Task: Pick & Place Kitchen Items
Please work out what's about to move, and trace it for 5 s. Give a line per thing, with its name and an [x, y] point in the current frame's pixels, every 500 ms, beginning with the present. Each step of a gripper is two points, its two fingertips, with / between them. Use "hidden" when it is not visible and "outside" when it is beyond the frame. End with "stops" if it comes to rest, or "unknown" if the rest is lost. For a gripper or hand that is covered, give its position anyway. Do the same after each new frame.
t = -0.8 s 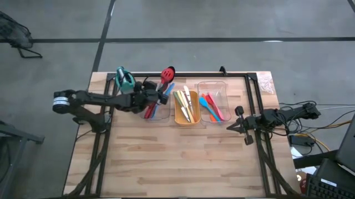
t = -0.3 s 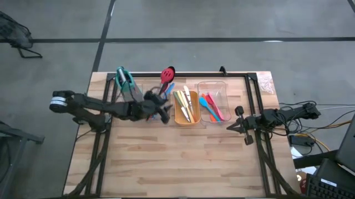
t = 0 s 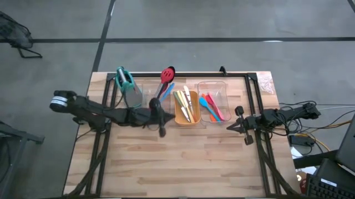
robot's left gripper: [174, 113]/[174, 114] [159, 118]/[159, 118] [147, 115]/[147, 116] [141, 116]/[141, 117] [138, 117]/[138, 117] stops

